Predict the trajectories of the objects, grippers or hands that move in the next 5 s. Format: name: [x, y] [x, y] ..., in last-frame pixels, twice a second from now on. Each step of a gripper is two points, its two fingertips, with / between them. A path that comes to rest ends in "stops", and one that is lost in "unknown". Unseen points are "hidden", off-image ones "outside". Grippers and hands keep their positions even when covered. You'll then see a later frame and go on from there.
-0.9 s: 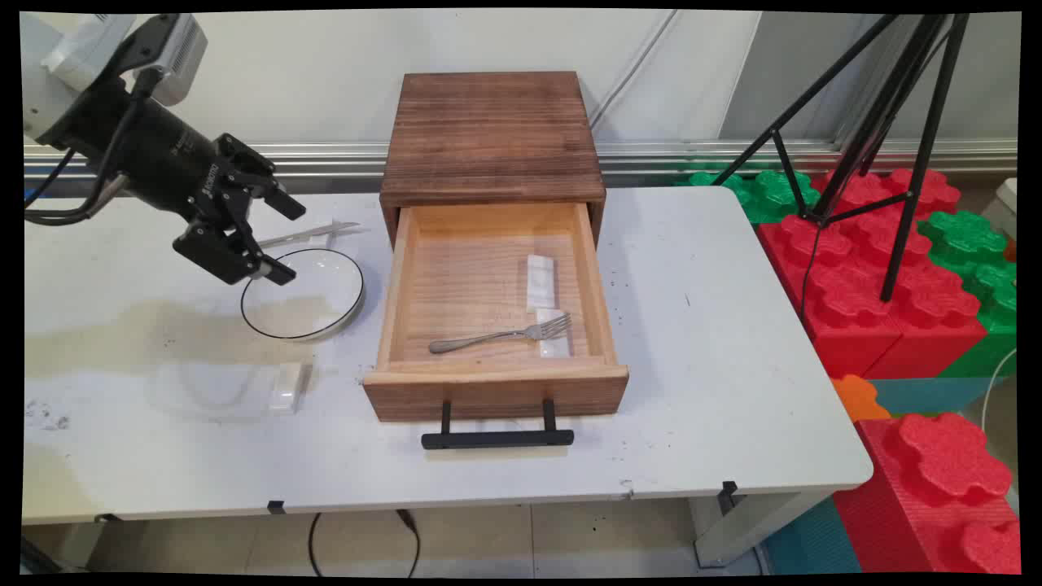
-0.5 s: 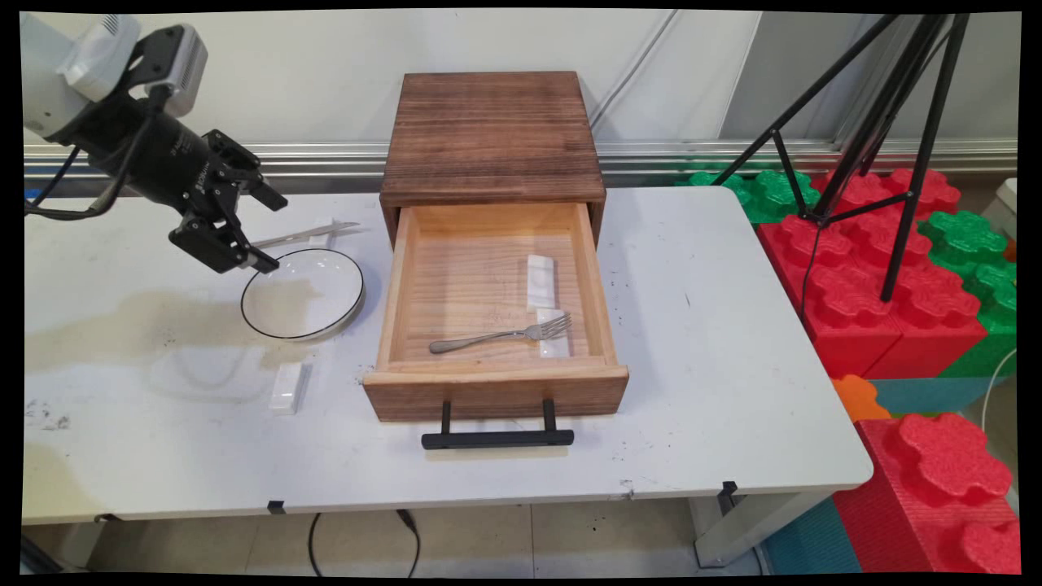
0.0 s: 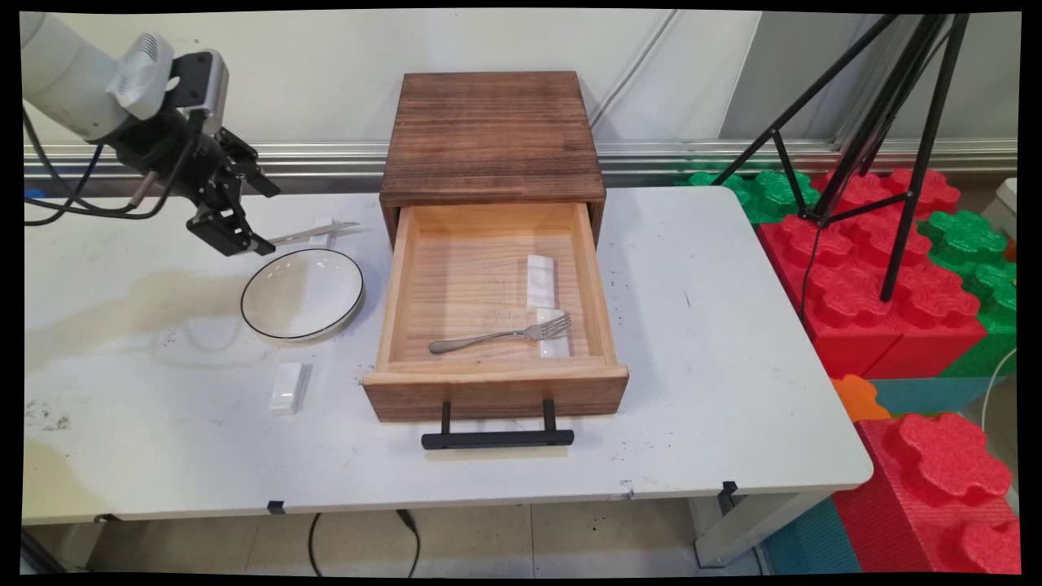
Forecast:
silver table knife: [295, 236] [295, 236] [295, 236] [295, 236] [295, 236] [295, 236] [295, 236] [295, 238] [300, 233] [285, 227] [269, 219]
black robot gripper: [270, 251]/[277, 192] [267, 246]/[271, 191] [264, 242]/[266, 191] [265, 241]/[264, 193] [269, 248]/[267, 202] [275, 253]/[273, 210] [286, 252]/[285, 225] [290, 246]/[288, 234] [296, 242]/[294, 232] [279, 236]/[277, 226] [264, 227]/[264, 216]

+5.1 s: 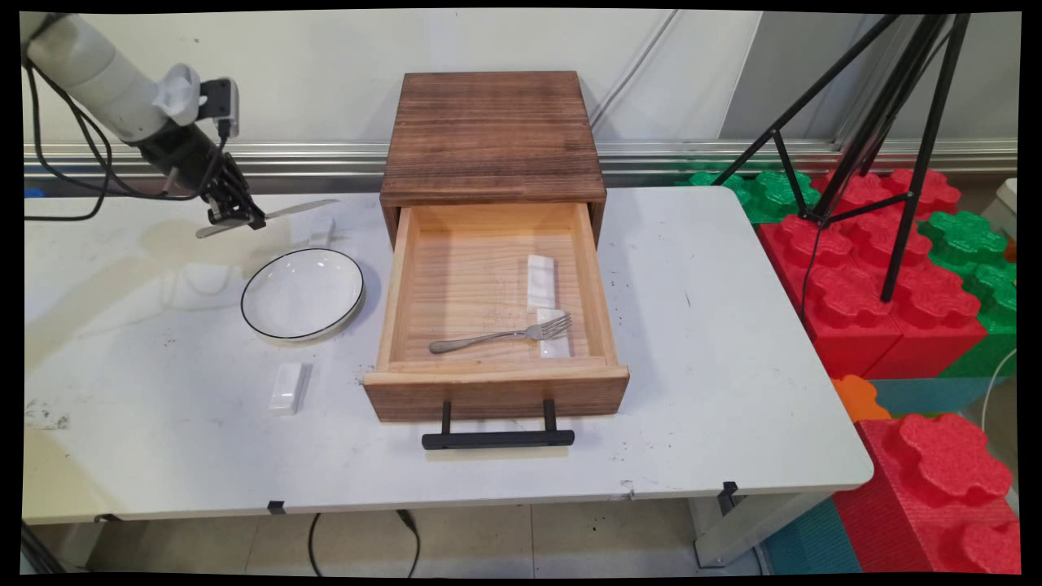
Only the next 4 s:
silver table knife: [265, 216] [284, 197] [327, 191] [396, 206] [460, 219] [493, 229] [520, 241] [522, 255] [511, 257]
black robot gripper: [260, 225]/[260, 213] [277, 206]/[277, 195] [318, 203]/[317, 191] [385, 221]/[385, 208] [447, 234]/[447, 221] [481, 242]/[481, 230] [509, 253]/[509, 241] [512, 267]/[512, 255] [510, 273]/[510, 260]

